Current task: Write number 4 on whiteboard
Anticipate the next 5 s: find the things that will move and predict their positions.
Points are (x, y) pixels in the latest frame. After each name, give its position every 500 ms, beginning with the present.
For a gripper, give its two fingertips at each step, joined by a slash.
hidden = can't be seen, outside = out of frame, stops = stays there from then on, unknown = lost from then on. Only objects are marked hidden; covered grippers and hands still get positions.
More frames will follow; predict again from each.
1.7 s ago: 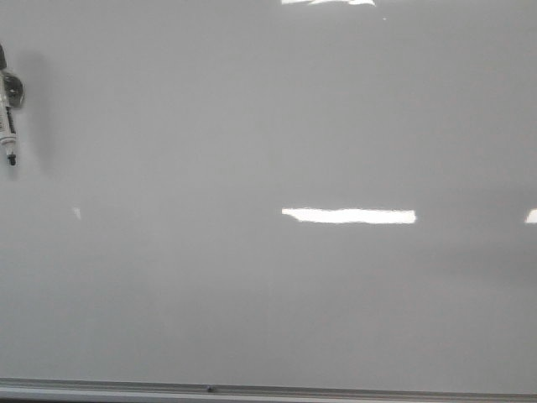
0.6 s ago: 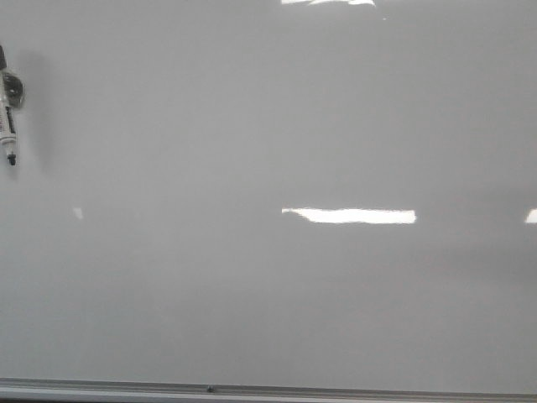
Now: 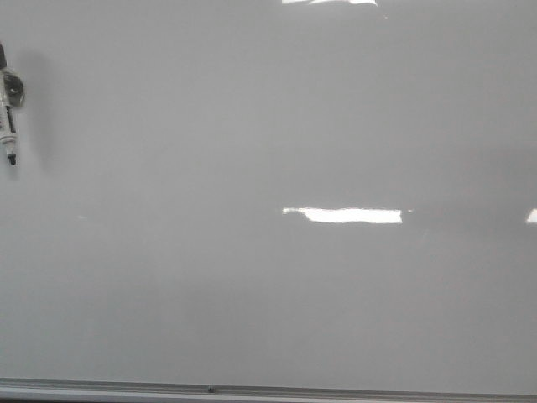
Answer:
black whiteboard marker with taped magnet: (7, 102) (7, 102) (7, 102) (7, 102) (7, 102) (7, 102) (7, 102) (6, 99) (4, 93) (7, 72) (51, 44)
left gripper: outside outside outside outside outside outside outside (24, 76)/(17, 116) (31, 86)/(14, 123) outside (71, 70)/(59, 52)

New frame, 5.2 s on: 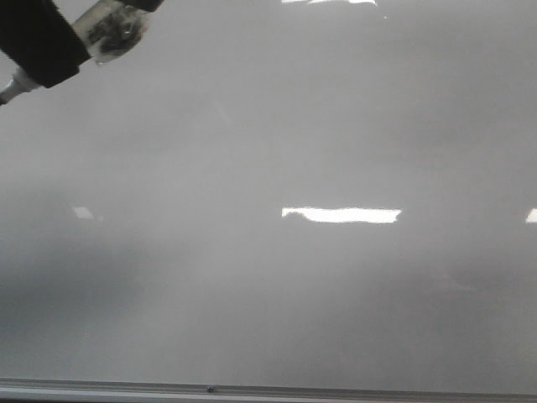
black whiteboard marker with taped magnet: (91, 31) (214, 44) (221, 45) (312, 42) (404, 38) (406, 30) (408, 23) (404, 33) (381, 83) (362, 130) (377, 145)
left gripper: (71, 70)/(59, 52) (170, 96)/(161, 77) (178, 97)/(168, 79) (102, 51)/(92, 40) (26, 5)/(16, 0) outside outside outside outside outside outside
right gripper: outside outside (312, 40)/(275, 18) (388, 32)/(353, 16) (465, 24)/(431, 13) (458, 24)/(432, 11) (449, 25)/(431, 9) (436, 40)/(424, 22) (409, 94)/(397, 76) (397, 148)/(380, 134) (415, 166)/(397, 150)

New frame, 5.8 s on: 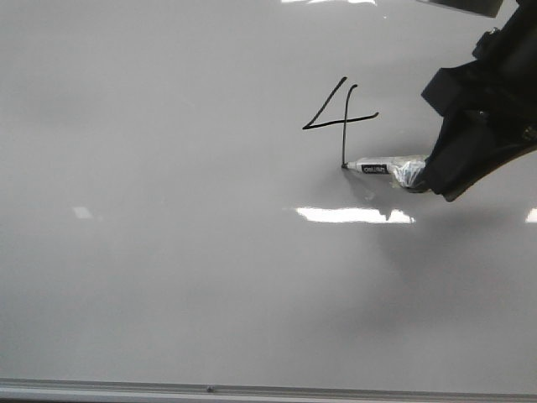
black whiteboard marker with taped magnet: (399, 170) (437, 105) (474, 41) (496, 4) (499, 4) (497, 6) hidden hidden hidden hidden (13, 72)
left gripper: outside outside outside (407, 23)/(362, 13) (439, 27)/(398, 22) (435, 28)/(401, 29) outside outside outside outside (32, 77)/(22, 96)

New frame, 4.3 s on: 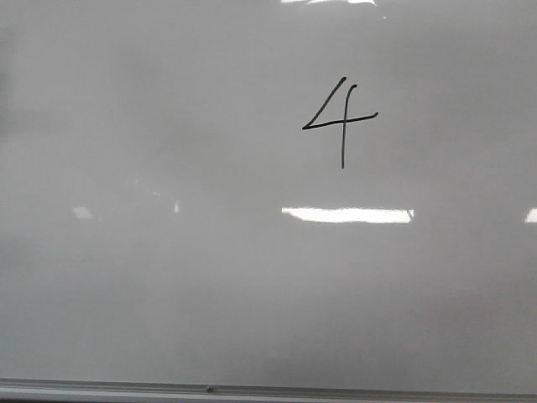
black whiteboard marker with taped magnet: hidden (12, 60) (15, 86) stops
left gripper: outside (24, 71)/(13, 89) (40, 86)/(32, 104) outside outside outside outside outside outside outside outside

